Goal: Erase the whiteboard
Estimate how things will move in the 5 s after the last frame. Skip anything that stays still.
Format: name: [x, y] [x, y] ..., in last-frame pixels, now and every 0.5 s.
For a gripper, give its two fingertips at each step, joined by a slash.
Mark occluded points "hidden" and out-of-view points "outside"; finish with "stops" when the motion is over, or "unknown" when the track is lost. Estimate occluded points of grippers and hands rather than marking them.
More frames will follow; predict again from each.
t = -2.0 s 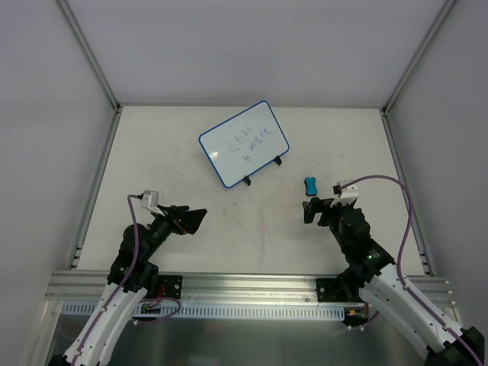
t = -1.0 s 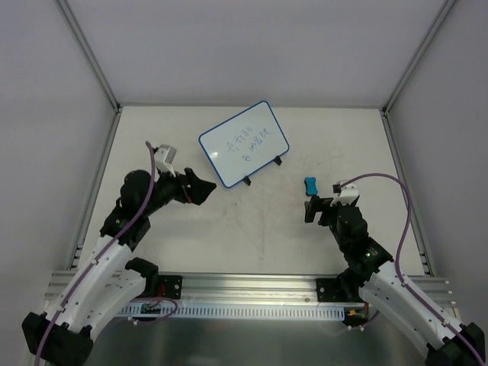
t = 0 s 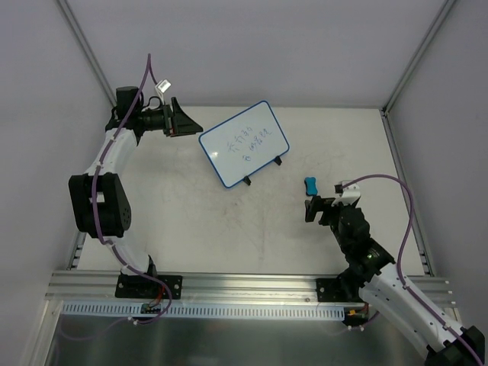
robot's left gripper: [196, 130]/[202, 127] [189, 125]/[198, 122] [197, 129]/[206, 128] [206, 135]/[214, 133] [216, 143]/[220, 141] stops
robot's right gripper: [306, 202]/[331, 200] [306, 201]/[332, 200] [307, 192]/[334, 192] [309, 191]/[336, 192] [310, 195]/[337, 196] [311, 195]/[337, 196] [312, 194]/[338, 196] [317, 189]/[342, 193] [308, 187]/[325, 188] [306, 186]/[321, 187] [305, 184]/[317, 184]

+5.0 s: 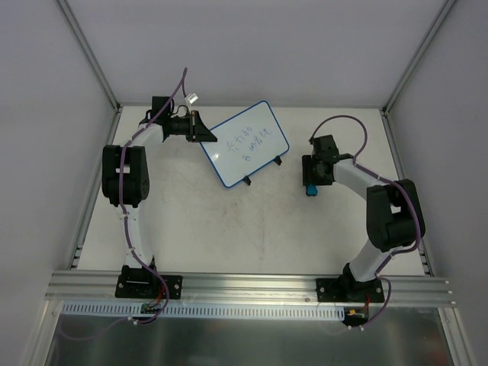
blue bone-shaped eraser: [310, 186] [311, 185] [308, 182] [265, 150] [242, 141] [236, 138] [232, 127] [238, 120] [240, 117] [254, 119] [269, 125]
robot's right gripper: [305, 184]/[317, 184] [308, 185]/[315, 185] [305, 182]/[311, 181] [263, 152]/[269, 150] [242, 140]/[248, 138] [224, 152]/[230, 150] [231, 128]/[237, 126] [237, 121]/[243, 120] [240, 118]/[245, 118] [249, 120]/[254, 121] [269, 125]/[274, 127]

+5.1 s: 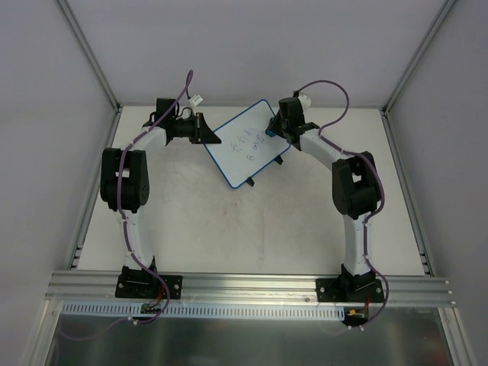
blue bone-shaped eraser: [273, 127] [280, 135] [269, 132] [245, 124] [243, 124] [258, 129] [270, 138] [269, 141] [250, 136] [241, 134] [244, 137]
robot's right gripper: [271, 127]/[276, 130] [278, 134]/[282, 137] [266, 131]/[271, 133] [240, 124]/[245, 124] [239, 124]/[244, 124] [258, 129]/[263, 131] [271, 140]/[275, 143] [271, 143]/[276, 146] [246, 137]/[251, 138] [228, 135]/[233, 135] [233, 137]/[237, 138]

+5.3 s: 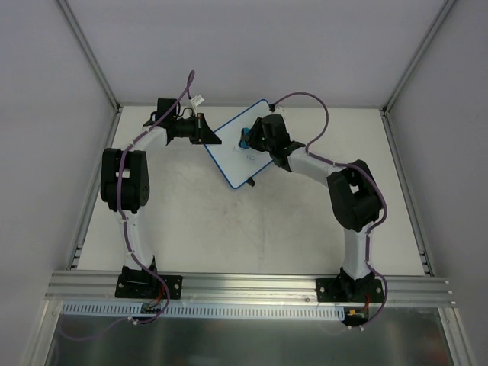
blue bone-shaped eraser: [245, 138] [261, 150] [268, 159] [261, 159] [250, 157] [231, 145] [230, 144] [252, 150] [274, 161] [300, 177] [309, 198]
robot's right gripper: [245, 139]/[249, 141] [261, 150]/[266, 153] [268, 159]/[273, 161] [259, 164]/[264, 165] [248, 159]/[253, 160] [224, 145]/[229, 145] [227, 144]/[232, 145] [255, 150]/[259, 152] [274, 165]/[279, 166] [300, 174]/[306, 175] [303, 198]/[322, 199]

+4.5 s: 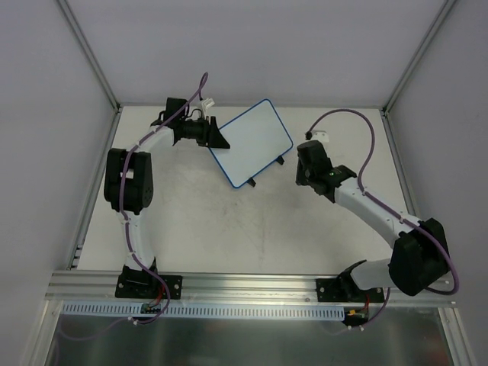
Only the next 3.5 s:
blue bone-shaped eraser: [300, 177] [309, 198] stops
robot's left gripper: [226, 145]/[230, 146] [221, 146]/[230, 146] [207, 146]/[219, 143] [194, 138]/[208, 135] [180, 137]/[198, 136] [175, 167]/[193, 170] [171, 179]/[191, 185] [173, 179]/[192, 186]
robot's right gripper: [300, 174]/[306, 175] [303, 199]/[322, 199] [300, 196]/[324, 197] [302, 180]/[328, 180] [309, 178]/[336, 179] [315, 184]/[341, 184] stops

